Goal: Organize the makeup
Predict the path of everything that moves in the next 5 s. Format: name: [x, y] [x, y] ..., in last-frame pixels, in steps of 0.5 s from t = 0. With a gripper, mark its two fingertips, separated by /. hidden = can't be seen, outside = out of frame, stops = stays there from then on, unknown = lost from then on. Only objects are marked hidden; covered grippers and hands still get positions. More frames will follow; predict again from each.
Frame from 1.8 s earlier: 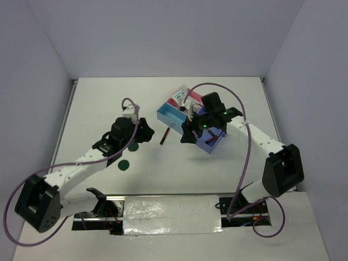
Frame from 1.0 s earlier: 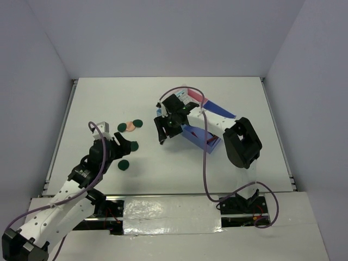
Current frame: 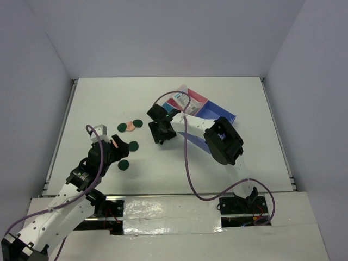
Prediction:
red and black lip gloss tube: [165, 136] [165, 136] [162, 136] [161, 140] [182, 116] [205, 124] [205, 128] stops
robot's left gripper: [116, 148]/[128, 144] [116, 148]/[128, 144] [116, 147]/[128, 143] [118, 146]/[129, 142] [120, 146]/[132, 142] [121, 146]/[133, 142] [121, 146]/[133, 142] [126, 144]/[128, 144] [119, 141]/[128, 137] [123, 132]/[128, 130] [114, 127]/[121, 124]
robot's right gripper: [158, 143]/[168, 139] [159, 140]/[167, 137] [161, 140]/[163, 139] [164, 144]/[165, 142] [192, 117]/[193, 116] [207, 129]/[209, 128] [205, 133]/[212, 127] [206, 124]/[217, 114] [203, 119]/[211, 110] [204, 119]/[208, 115] [203, 119]/[208, 114]

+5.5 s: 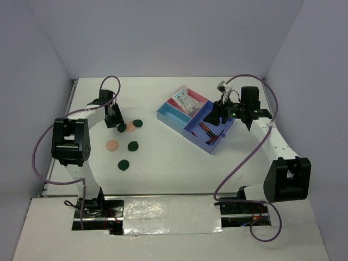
dark green round makeup puff: [122, 127] [121, 128] [123, 128] [133, 126] [154, 116] [173, 110] [167, 115] stops
robot's left gripper: [116, 126]/[122, 124] [118, 127]/[121, 126] [119, 128]/[119, 128] [121, 126]/[121, 126] [160, 108]/[160, 108] [171, 107]/[171, 107] [168, 108]/[172, 107] [149, 105]/[149, 105] [107, 124]/[121, 121] [94, 137]/[109, 132] [93, 141]/[108, 135]
robot's right gripper: [203, 119]/[209, 114] [204, 118]/[210, 114] [205, 118]/[210, 113] [205, 118]/[211, 113] [205, 120]/[211, 115] [205, 120]/[211, 115] [205, 121]/[211, 115] [187, 130]/[191, 114] [150, 148]/[151, 136] [129, 153]/[137, 144] [131, 149]/[140, 141]

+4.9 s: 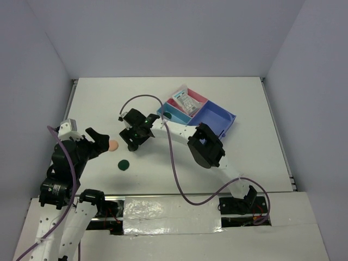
dark green round makeup puff: [133, 146] [136, 147] [140, 148] [151, 137] [168, 120] [182, 118] [182, 123] stops
robot's left gripper: [93, 141]/[108, 135] [92, 143]/[107, 136] [101, 149]/[114, 143] [109, 150]/[121, 143] [114, 150]/[125, 143] [115, 150]/[126, 143] [116, 152]/[125, 145] [118, 155]/[125, 150] [119, 163]/[128, 156] [122, 163]/[130, 158] [125, 162]/[127, 161]
robot's right gripper: [131, 150]/[141, 142] [133, 146]/[138, 142] [137, 144]/[137, 144] [147, 141]/[147, 141] [176, 117]/[176, 117] [183, 115]/[184, 115] [181, 119]/[185, 115] [189, 121]/[197, 109] [194, 132]/[199, 122] stops

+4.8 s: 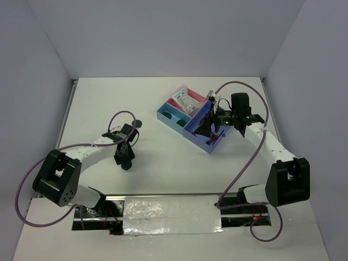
dark green round makeup puff: [126, 165] [126, 165] [148, 141] [171, 117] [178, 116] [179, 122] stops
dark green round makeup puff: [137, 123] [137, 123] [137, 123] [137, 123] [137, 123] [137, 123] [137, 123] [137, 123] [137, 123] [137, 124] [151, 121]
robot's left gripper: [123, 162]/[130, 159] [127, 160]/[127, 160] [163, 117]/[163, 117] [179, 105]/[179, 105] [174, 113]/[177, 112] [172, 110]/[173, 110] [137, 113]/[144, 112] [134, 119]/[142, 118] [133, 122]/[141, 121] [138, 122]/[138, 122] [153, 119]/[153, 119]

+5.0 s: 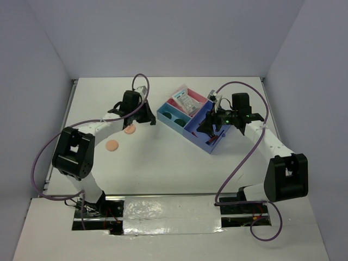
dark green round makeup puff: [153, 121] [170, 115] [172, 114] [172, 117] [172, 118] [172, 118] [172, 118] [172, 118] [172, 118] [172, 118] hidden
peach round makeup puff: [129, 129] [129, 129] [129, 129] [129, 129] [129, 129] [129, 129] [129, 127] [129, 127] hidden [170, 115] [176, 112]
robot's left gripper: [155, 118]/[155, 118] [173, 110]/[174, 109] [170, 110]/[175, 110] [169, 111]/[175, 110] [159, 111]/[159, 111] [124, 126]/[135, 124] [125, 128]/[135, 127] [129, 127]/[130, 127] [145, 125]/[145, 125] [173, 119]/[173, 119] [174, 116]/[178, 116]

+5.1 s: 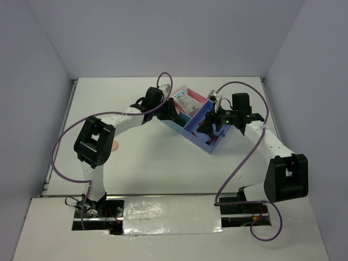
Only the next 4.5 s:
peach round makeup puff: [177, 111] [178, 121] [177, 123] hidden [177, 123] [177, 123] hidden hidden [177, 123] [177, 123]
peach round makeup puff: [112, 145] [112, 145] [112, 145] [112, 145] [112, 145] [112, 145] [121, 144] [130, 142] [158, 115] [174, 116]
robot's left gripper: [173, 117]/[178, 117] [171, 116]/[179, 116] [153, 107]/[153, 107] [109, 119]/[114, 117] [91, 135]/[104, 130] [87, 144]/[100, 137] [86, 148]/[98, 140] [91, 146]/[103, 139] [105, 139]/[116, 133] [111, 137]/[121, 131]
robot's right gripper: [197, 130]/[202, 122] [197, 130]/[202, 122] [182, 135]/[186, 125] [140, 149]/[144, 140] [111, 146]/[120, 137] [112, 145]/[121, 137] [112, 149]/[116, 145] [127, 148]/[127, 148] [162, 115]/[162, 115] [175, 116]/[175, 116]

